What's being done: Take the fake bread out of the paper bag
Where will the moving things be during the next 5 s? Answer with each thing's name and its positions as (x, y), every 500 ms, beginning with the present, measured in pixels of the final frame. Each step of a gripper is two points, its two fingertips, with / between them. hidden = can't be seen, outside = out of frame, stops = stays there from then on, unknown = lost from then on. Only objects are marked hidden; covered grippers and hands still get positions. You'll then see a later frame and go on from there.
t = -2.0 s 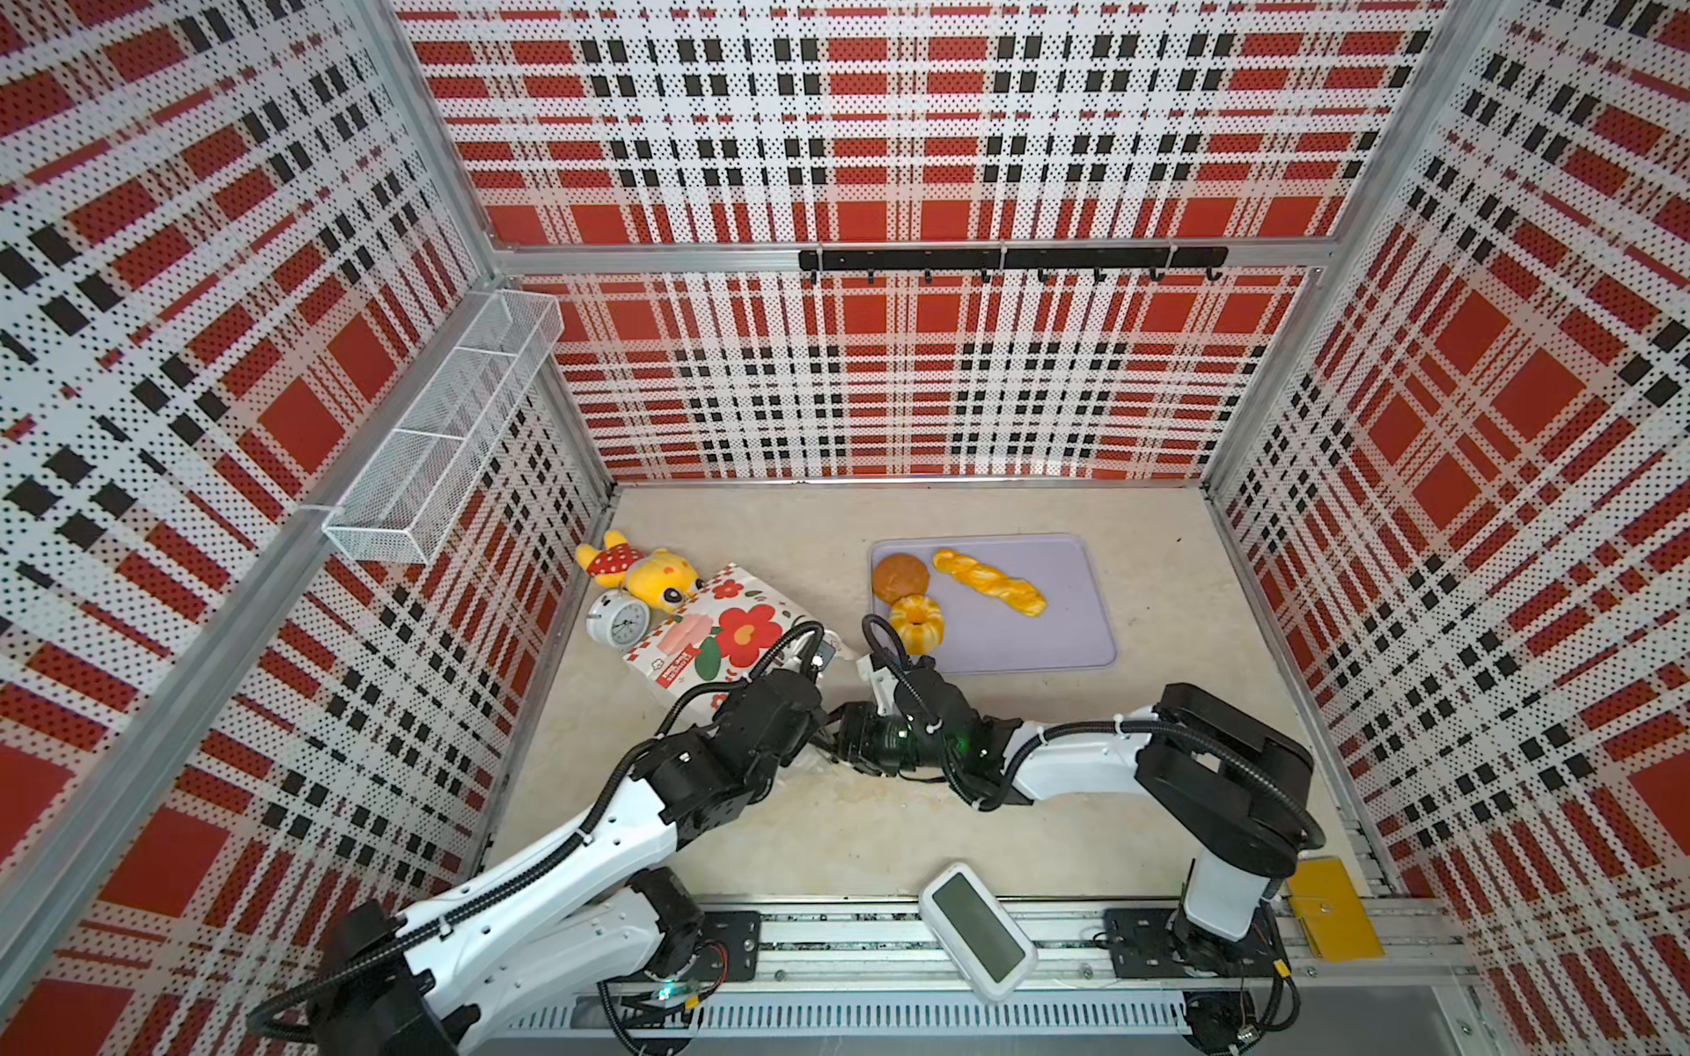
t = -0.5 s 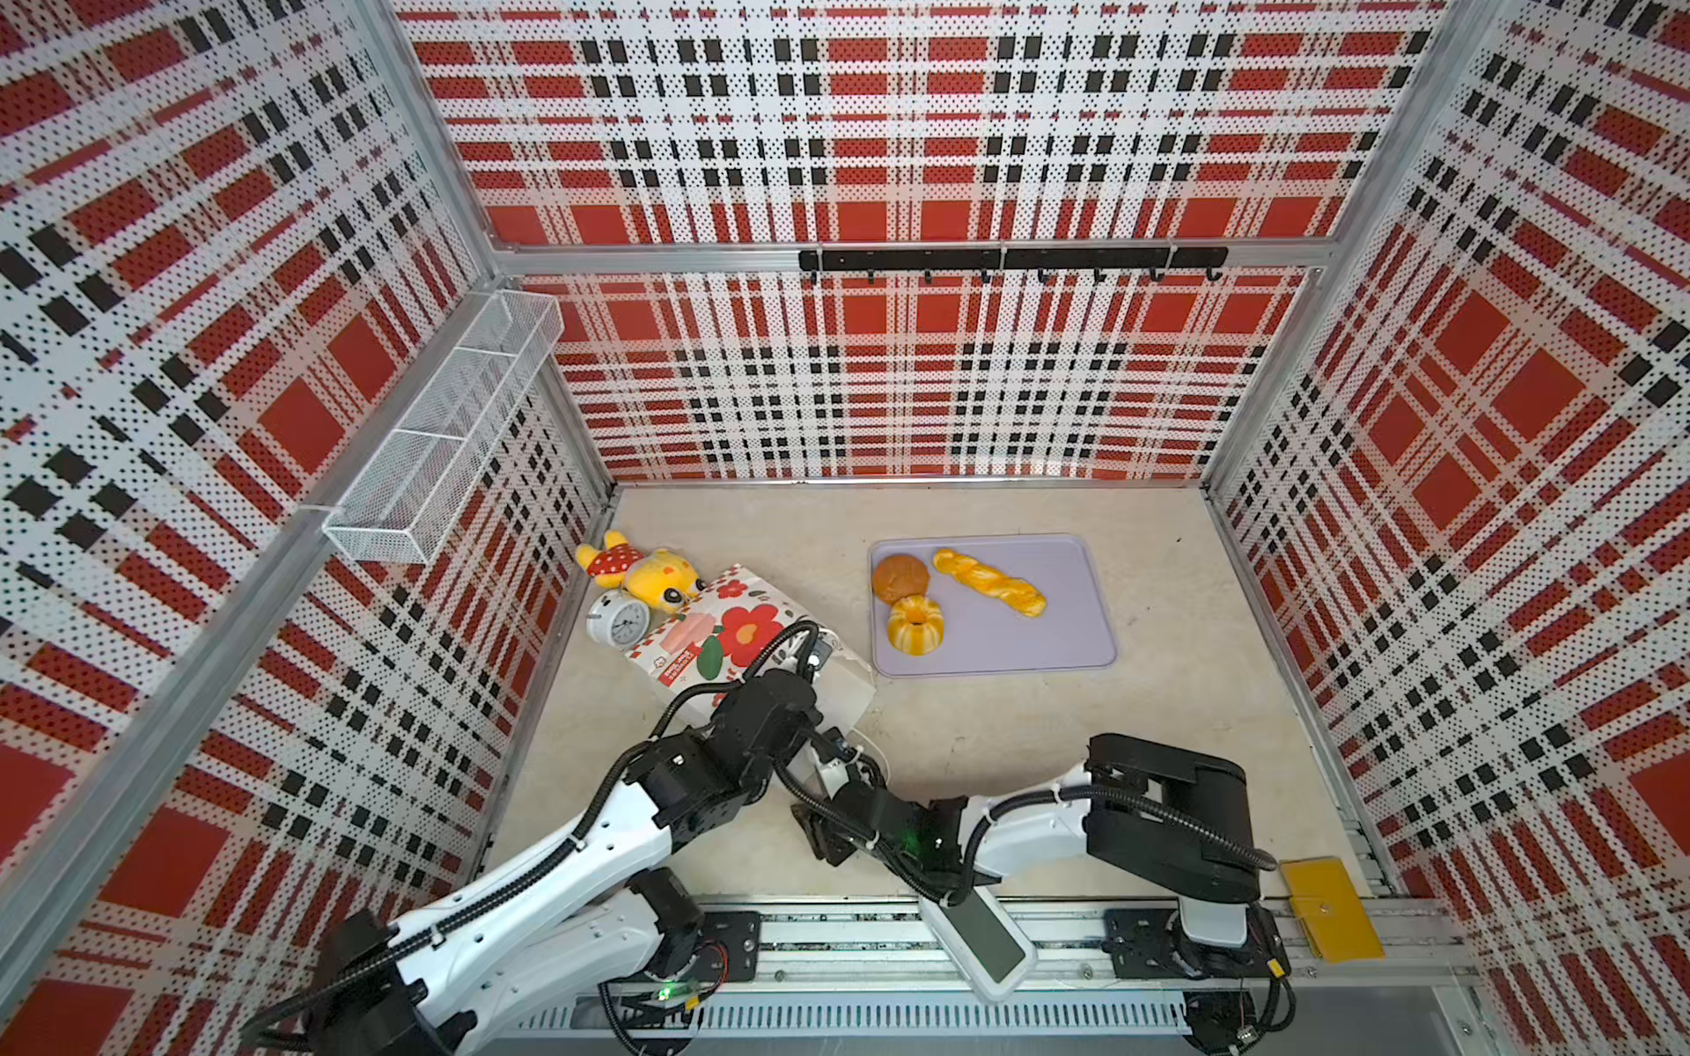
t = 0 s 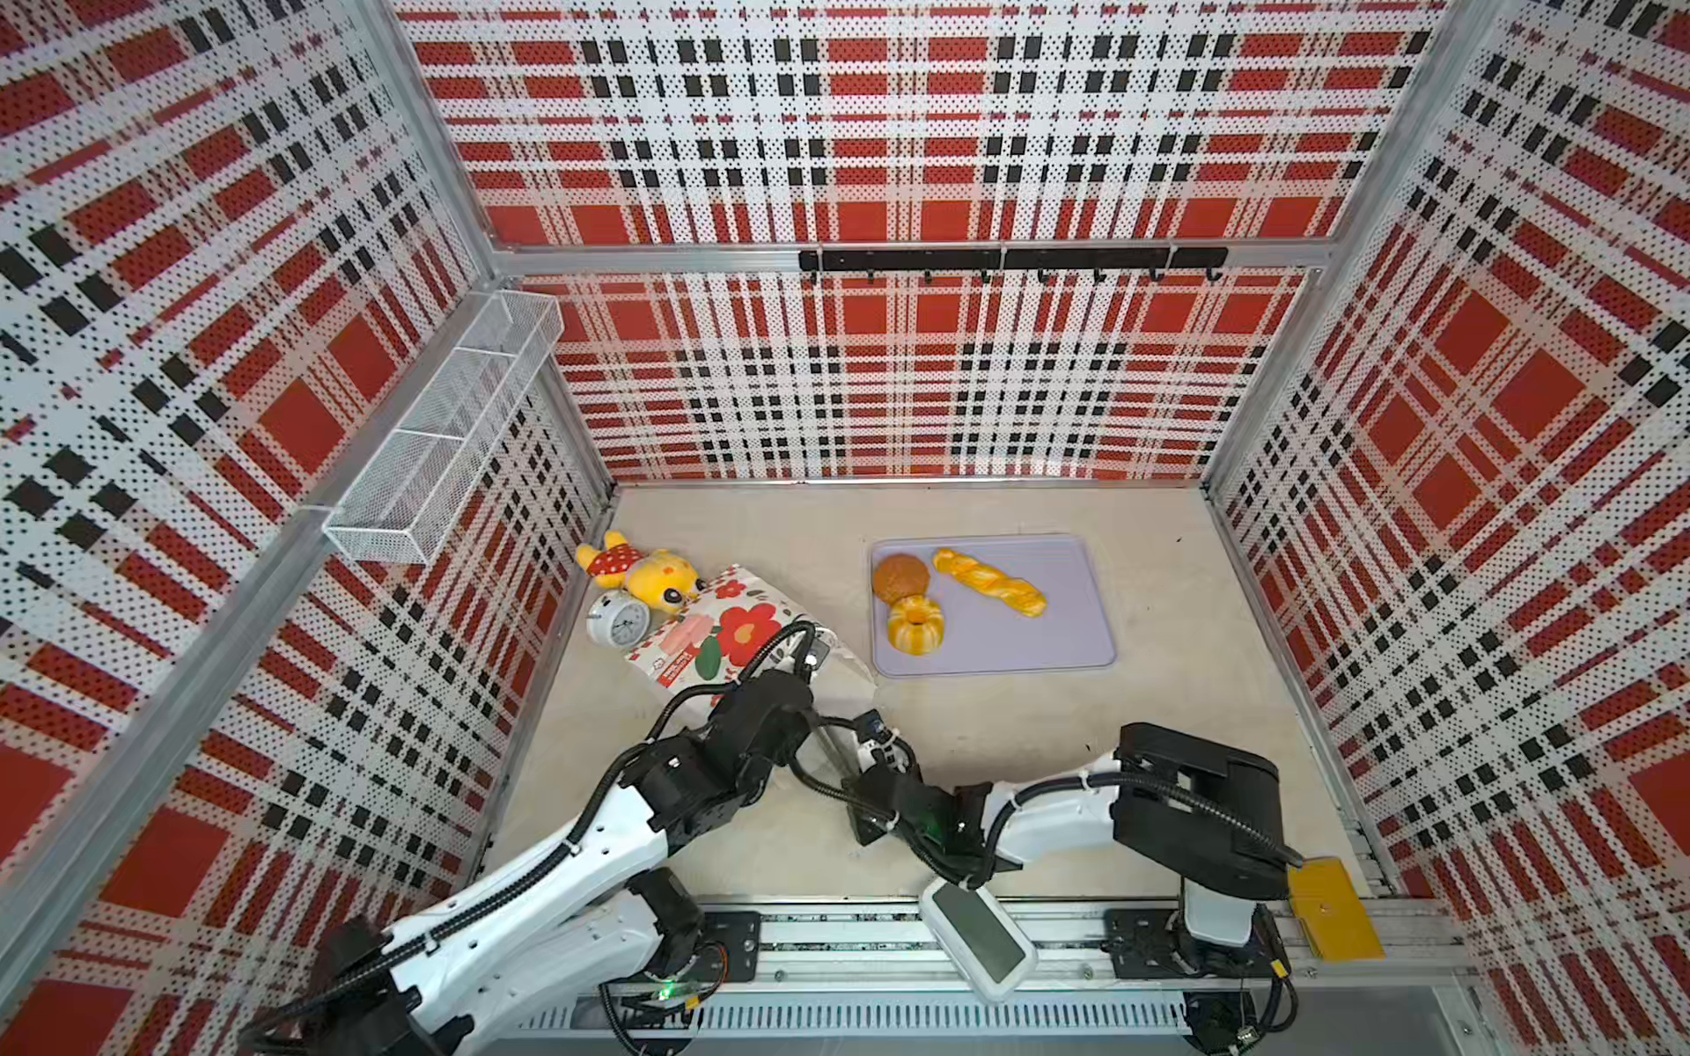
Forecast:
white-tipped metal tongs: (829, 750) (830, 742) (821, 742) (814, 739) (801, 742) (795, 751) (798, 764) (804, 771) (810, 764) (821, 753) (832, 741)
robot's right gripper: (846, 780)/(859, 773) (849, 773)/(861, 769) (838, 776)/(848, 774) (834, 775)/(846, 775) (825, 762)/(839, 764) (809, 752)/(824, 755) (799, 836)/(840, 787) (807, 806)/(843, 764) (797, 804)/(828, 767) (841, 769)/(853, 757) (850, 762)/(861, 755)

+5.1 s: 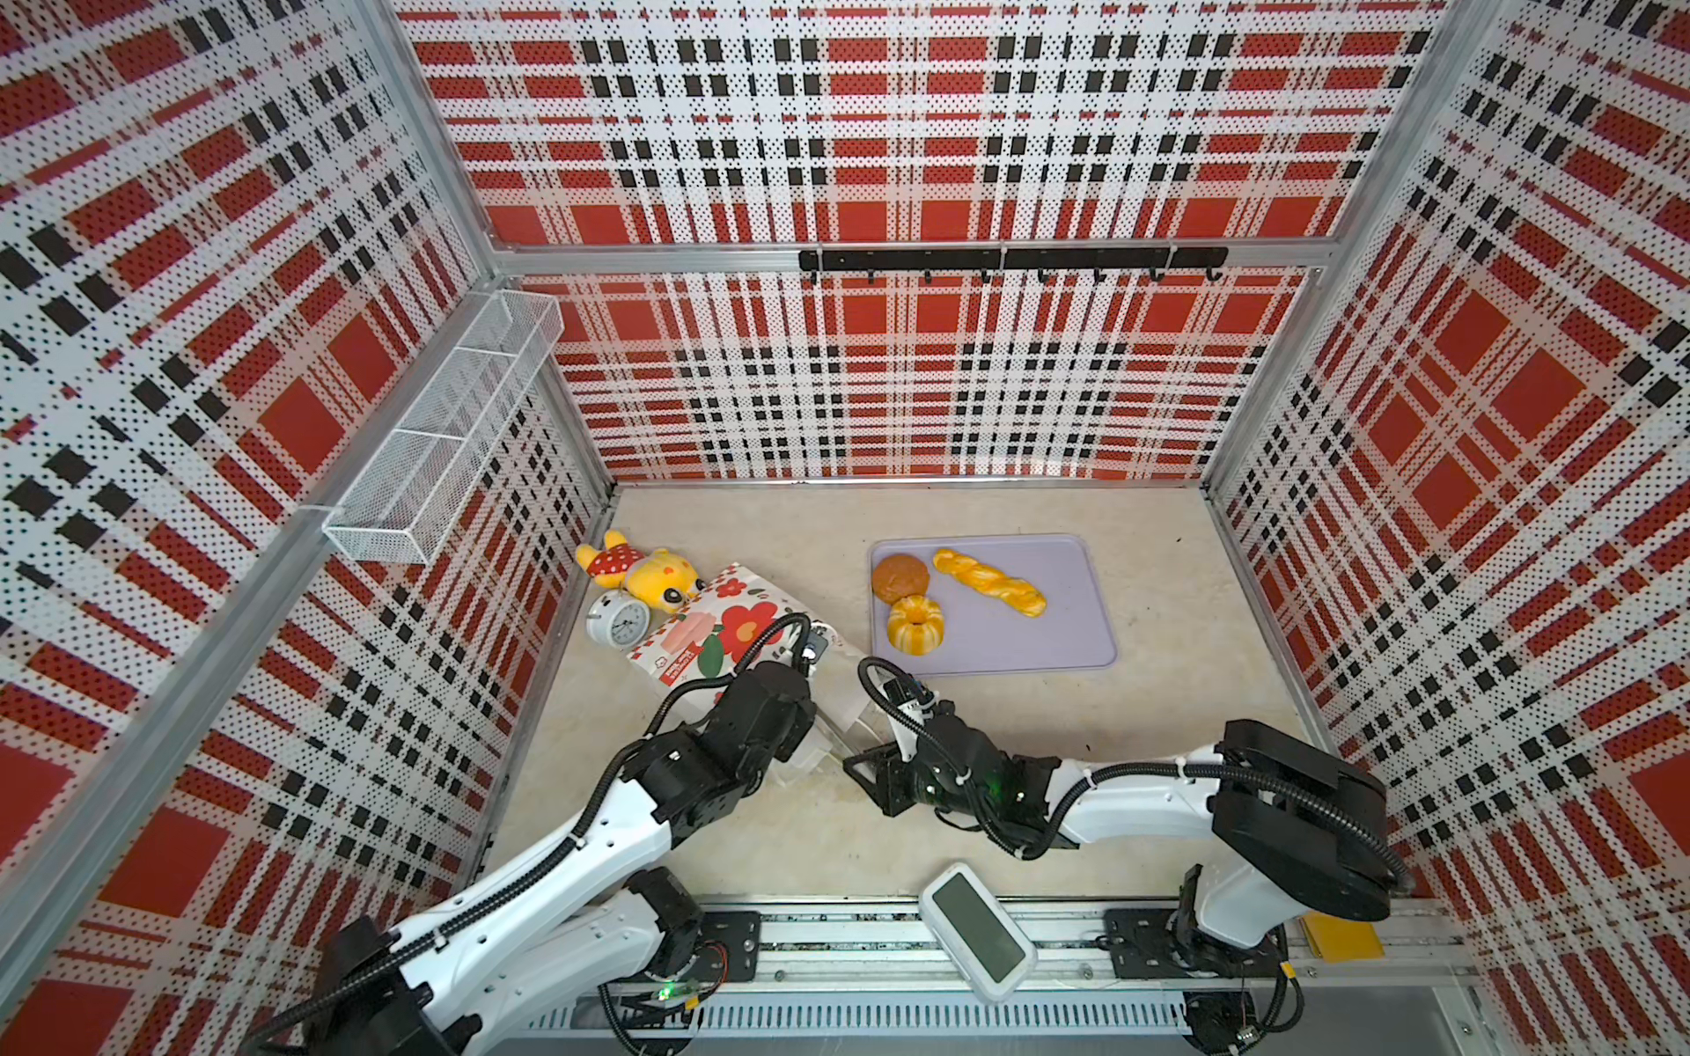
small yellow bread loaf: hidden hidden hidden hidden hidden hidden (811, 684) (846, 674) (905, 658) (964, 643) (986, 626)
white-tipped metal tongs: (835, 739) (808, 734) (801, 721) (806, 712) (803, 696) (809, 694) (833, 716) (878, 718) (937, 699) (996, 681) (1016, 662)
robot's left gripper: (781, 682)/(782, 682) (781, 682)/(782, 682) (782, 682)/(782, 682) (783, 682)/(783, 683) (783, 683)/(784, 683) (784, 684)/(785, 684) (794, 676)/(794, 676) (795, 660)/(796, 660) (782, 645)/(782, 645) stops
robot's right gripper: (844, 766)/(855, 761) (823, 762)/(829, 765) (822, 739)/(828, 747) (826, 734)/(831, 746) (830, 704)/(834, 717) (825, 704)/(828, 715) (842, 739)/(848, 747) (911, 759)/(920, 765) (1014, 751)/(1024, 759) (1035, 709)/(1045, 721) (1017, 670)/(1024, 683)

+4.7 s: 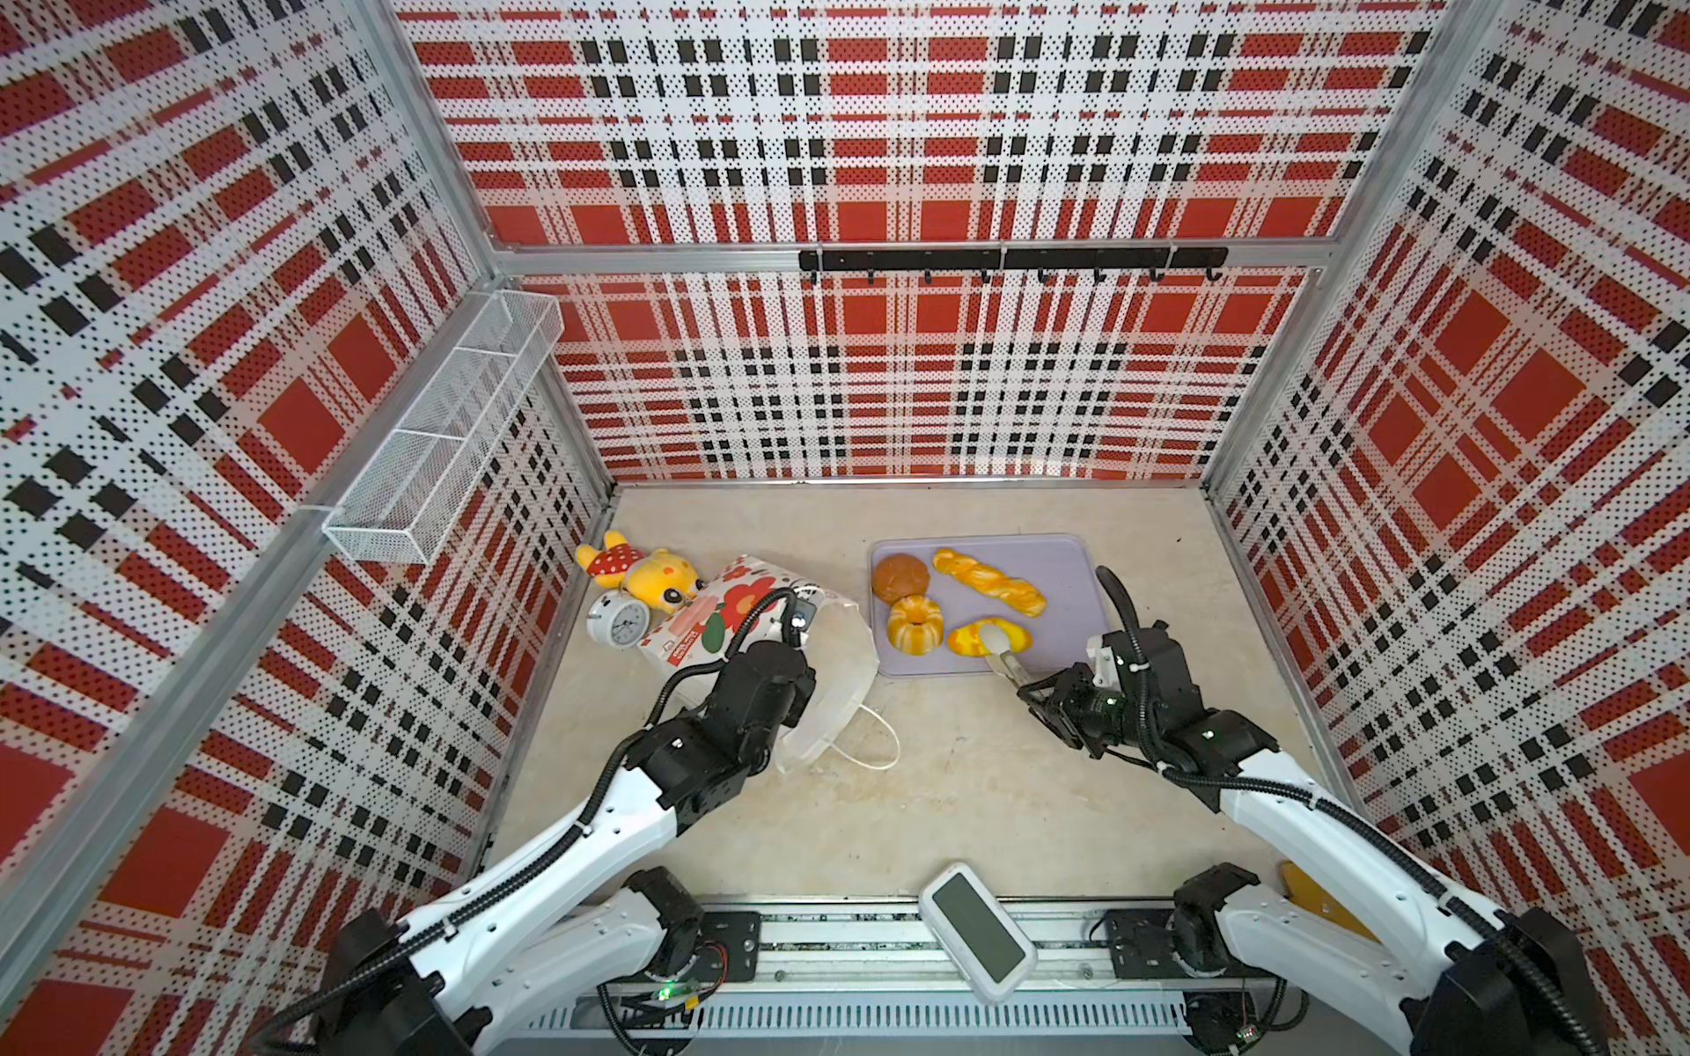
white-tipped metal tongs: (1019, 673) (1013, 654) (999, 645) (949, 673) (899, 701) (855, 708) (831, 696) (835, 696) (854, 695) (852, 709) (852, 725)
robot's left gripper: (780, 646)/(780, 646) (780, 646)/(781, 646) (780, 646)/(781, 646) (785, 650)/(786, 650) (801, 673)/(802, 674) stops
robot's right gripper: (1021, 692)/(1030, 704) (1009, 667)/(1016, 680) (1006, 650)/(1016, 668) (1011, 684)/(1021, 693) (934, 746)/(943, 748) (880, 723)/(891, 727) (852, 705)/(864, 712) (859, 706)/(871, 714) (875, 705)/(889, 708) (861, 710)/(877, 697) (862, 733)/(879, 712)

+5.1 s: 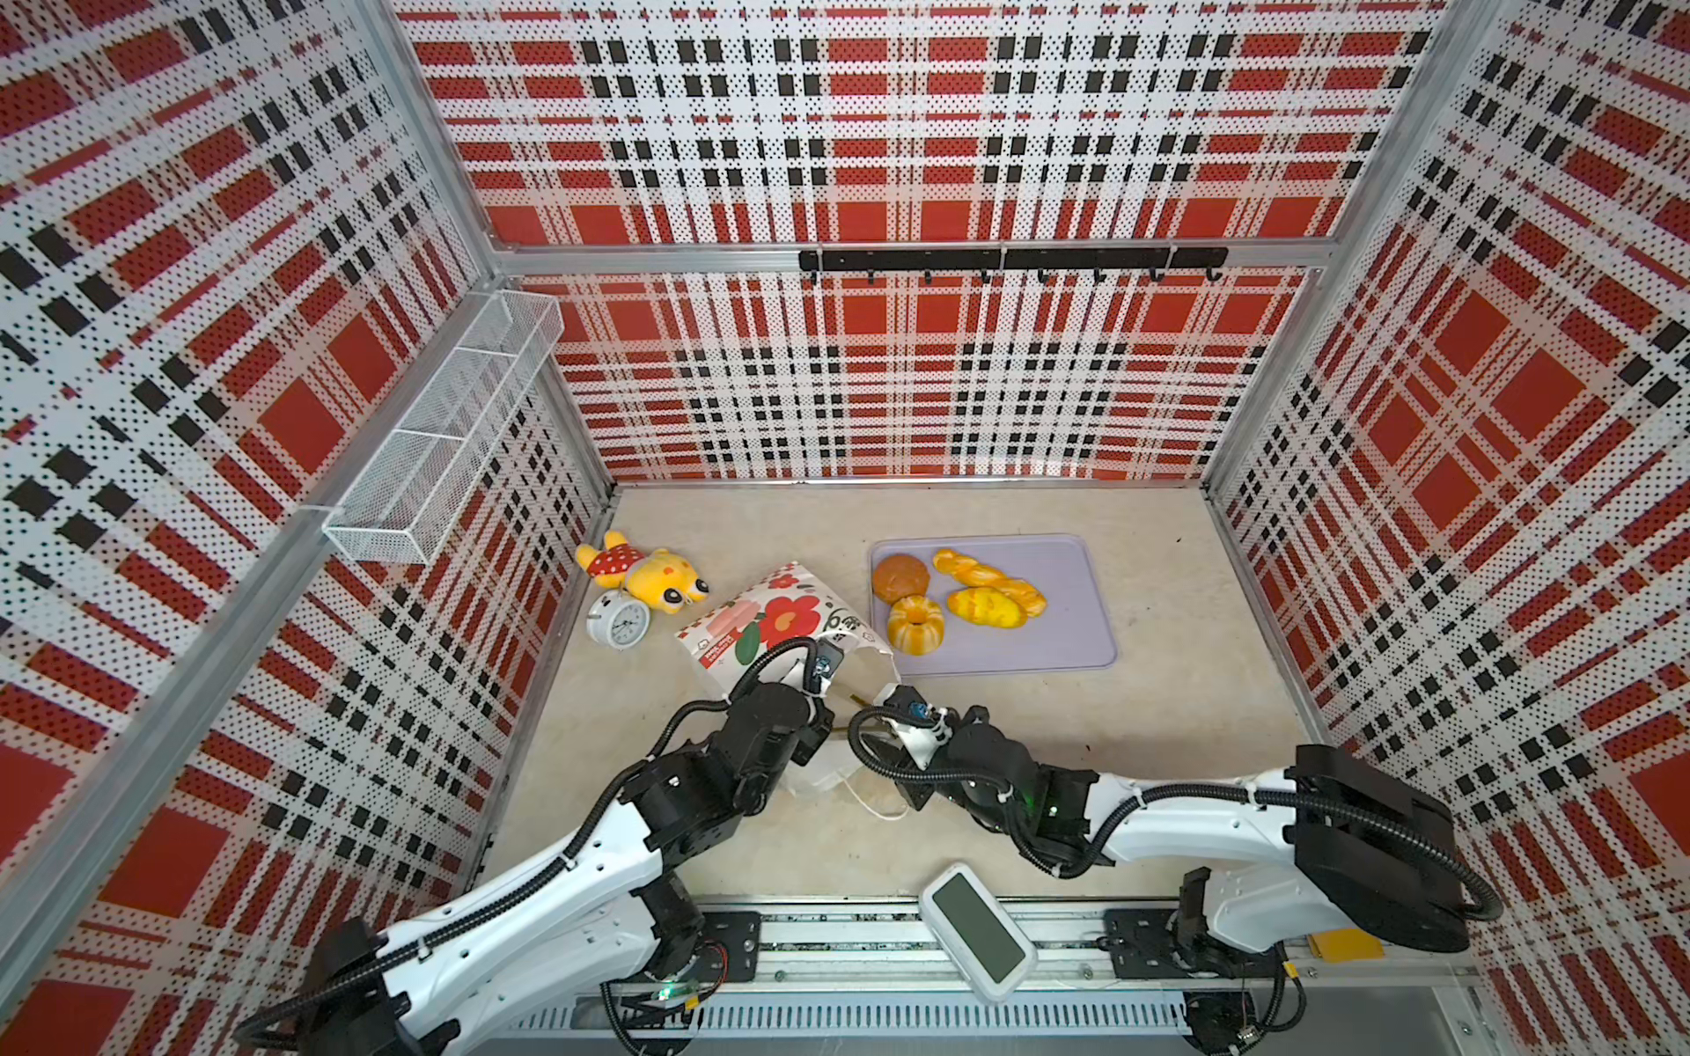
robot's right gripper: (865, 736)/(884, 713) (871, 760)/(901, 724) (884, 753)/(914, 710) (883, 773)/(910, 727) (878, 763)/(897, 726) (876, 759)/(891, 726) (884, 751)/(904, 713) (873, 746)/(892, 709) (860, 748)/(876, 713) (871, 748)/(885, 722) (855, 715)/(872, 694)

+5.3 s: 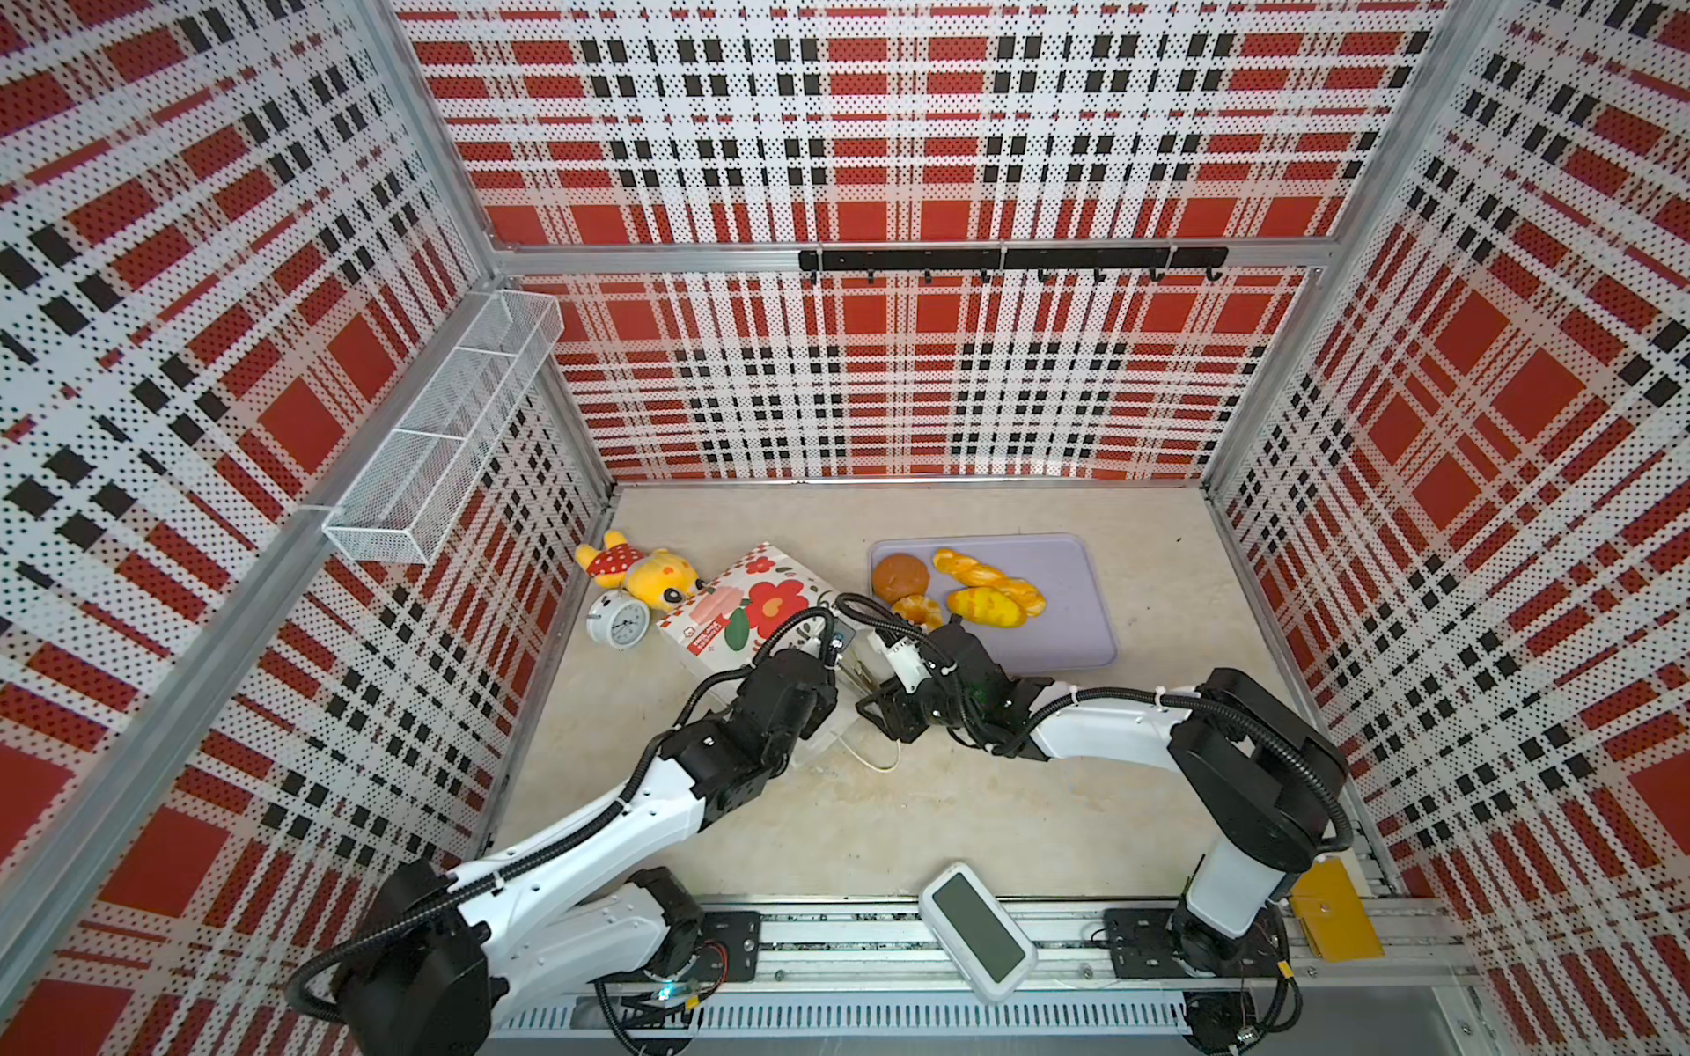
white-tipped metal tongs: (848, 676) (821, 673) (806, 680) (803, 686) (825, 699) (831, 710) (838, 723) (841, 745) (842, 771) (847, 787) (848, 789)
robot's right gripper: (857, 709)/(878, 693) (834, 704)/(855, 690) (817, 700)/(837, 686) (824, 711)/(843, 699) (847, 727)/(866, 718) (852, 734)/(871, 727) (859, 741)/(876, 737) (857, 755)/(879, 748) (857, 800)/(881, 775) (834, 778)/(856, 756) (854, 759)/(858, 756)

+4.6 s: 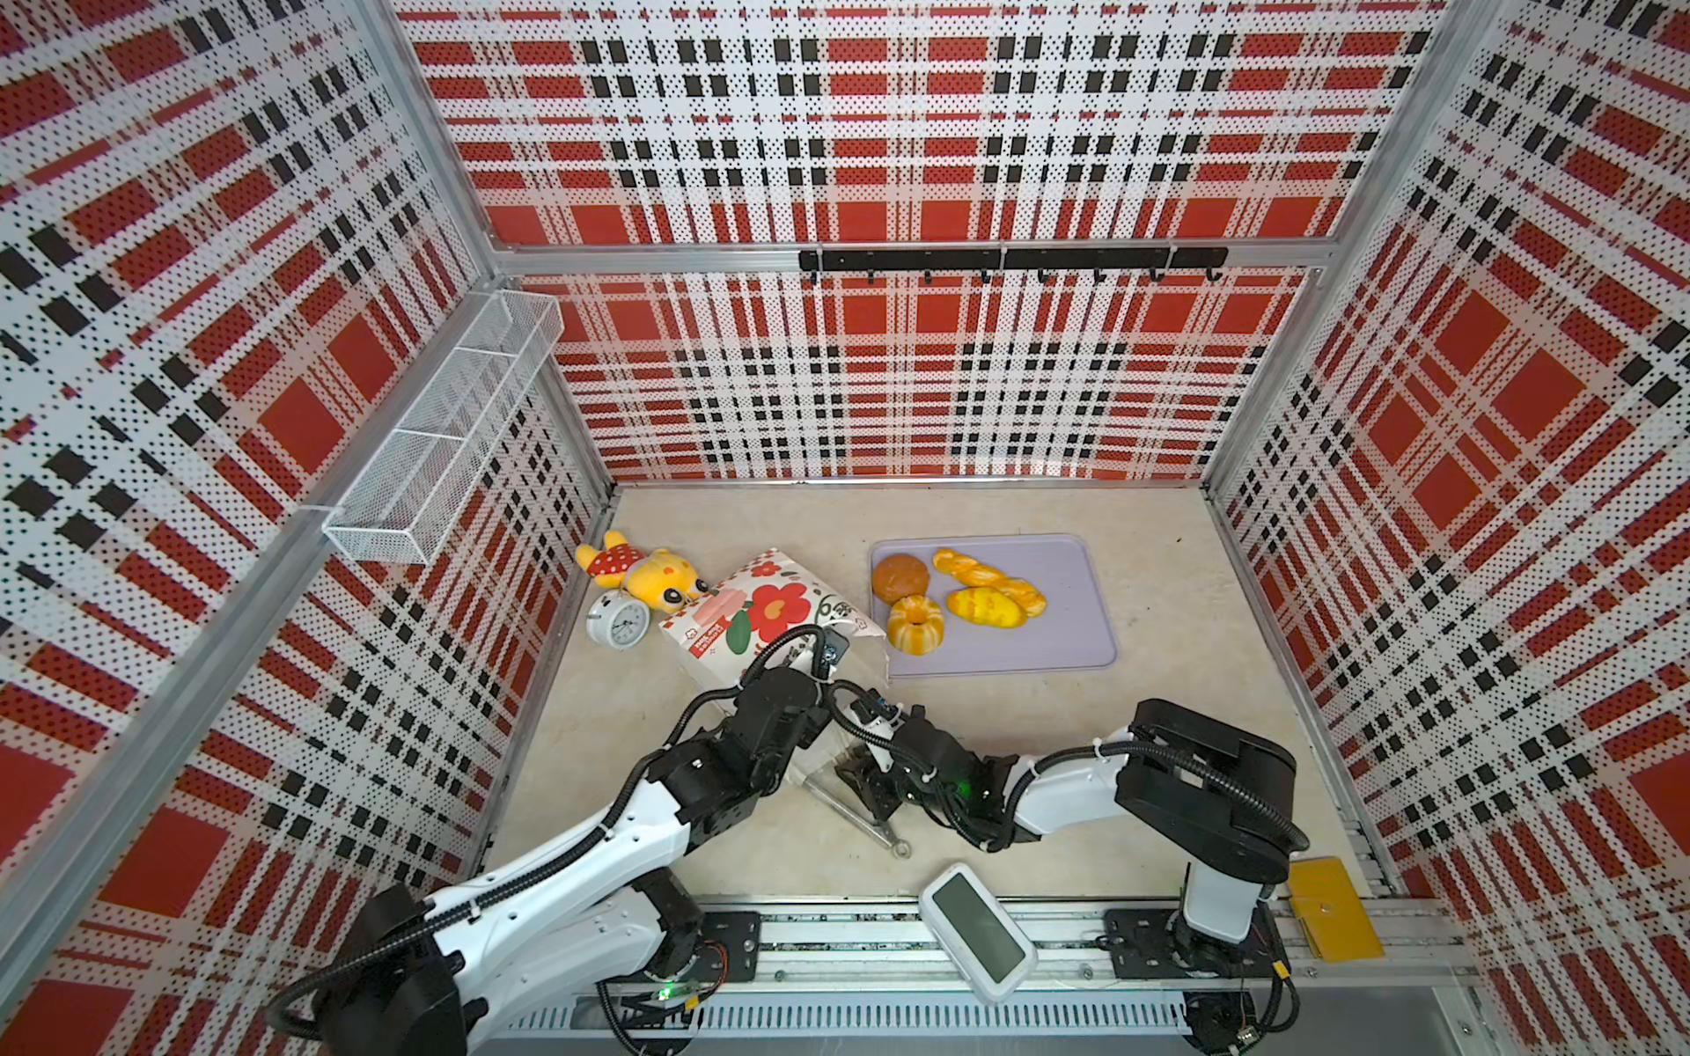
white-tipped metal tongs: (848, 789) (848, 789) (848, 789) (874, 774) (914, 763) (1091, 660) (1150, 629) (1161, 623) (1158, 623) (1155, 617) (1158, 600)
robot's right gripper: (837, 772)/(852, 757) (853, 762)/(863, 754) (842, 763)/(849, 758) (868, 741)/(871, 739) (908, 751)/(912, 749) (1105, 644)/(1110, 645) (1195, 615)/(1202, 616) (1162, 596)/(1216, 613) (1135, 640)/(1186, 658) (1147, 647)/(1168, 653) (1148, 630)/(1163, 636)

